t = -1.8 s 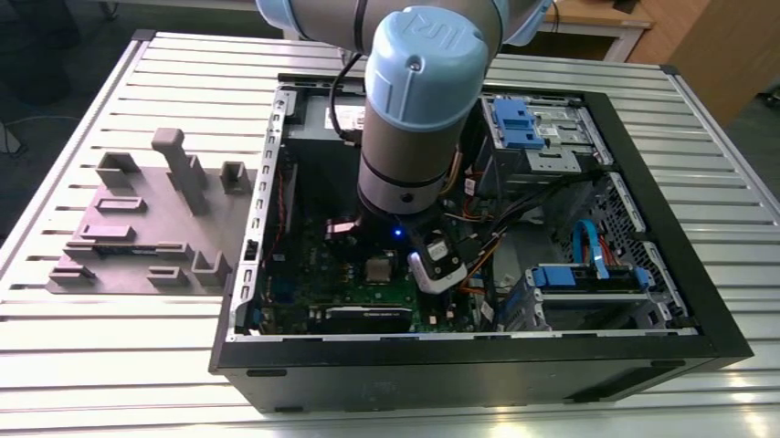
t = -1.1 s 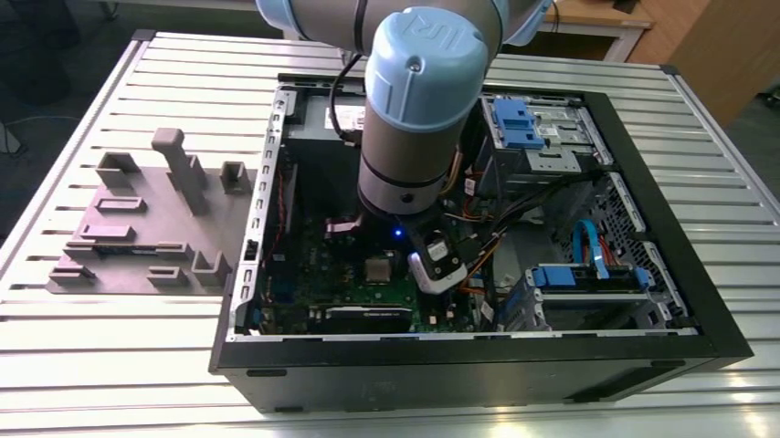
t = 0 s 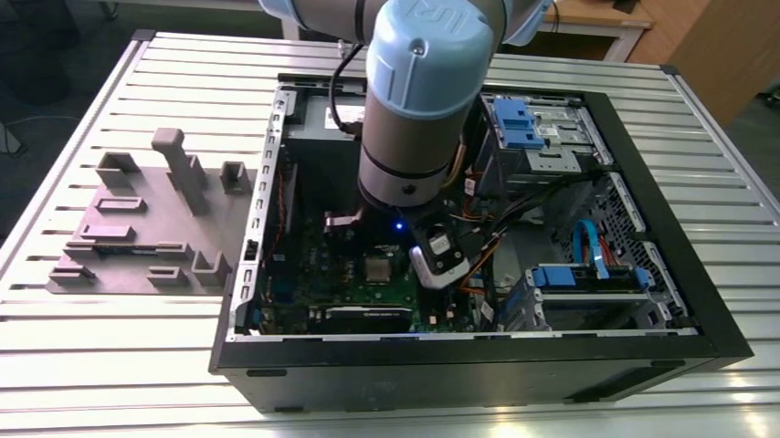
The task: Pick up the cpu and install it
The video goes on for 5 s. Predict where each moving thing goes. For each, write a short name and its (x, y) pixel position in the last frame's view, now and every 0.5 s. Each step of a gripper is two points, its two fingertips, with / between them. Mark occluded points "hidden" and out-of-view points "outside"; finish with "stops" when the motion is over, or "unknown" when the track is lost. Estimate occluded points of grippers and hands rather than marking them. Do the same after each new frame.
gripper: (405, 268)/(361, 268) (398, 265)/(367, 265) (390, 265)/(374, 265) (383, 265)/(381, 265) stops

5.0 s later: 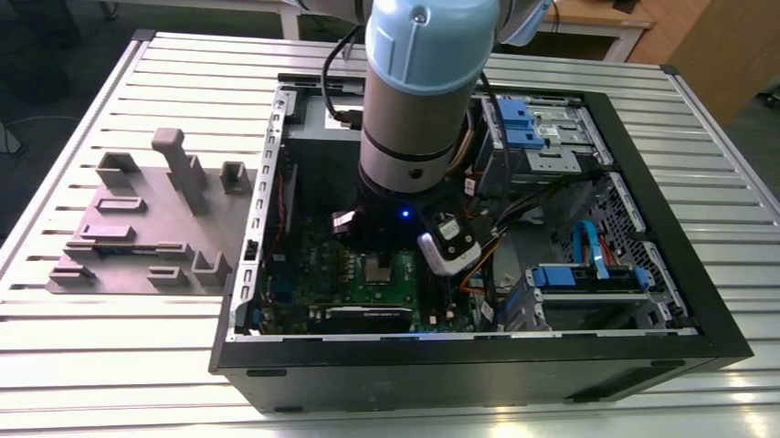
gripper: (386, 263)/(386, 263) (389, 262)/(389, 262) (389, 262)/(389, 262) (389, 262)/(388, 262) (388, 262)/(388, 262) (388, 263)/(387, 263) (388, 263)/(388, 263) (395, 258)/(395, 259) (398, 250)/(398, 250) stops

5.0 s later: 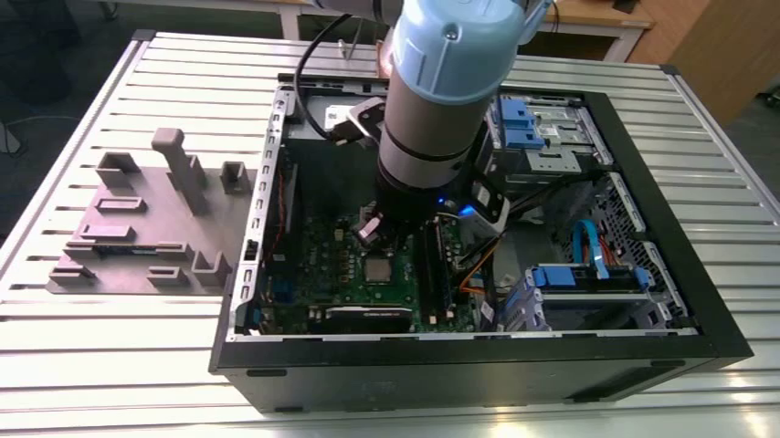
gripper: (397, 245)/(397, 246) (400, 246)/(400, 246) (405, 242)/(405, 242) (407, 234)/(407, 234) (409, 229)/(409, 230) (409, 228)/(409, 228) (412, 223)/(412, 224) (413, 220)/(413, 220) (413, 214)/(413, 214) stops

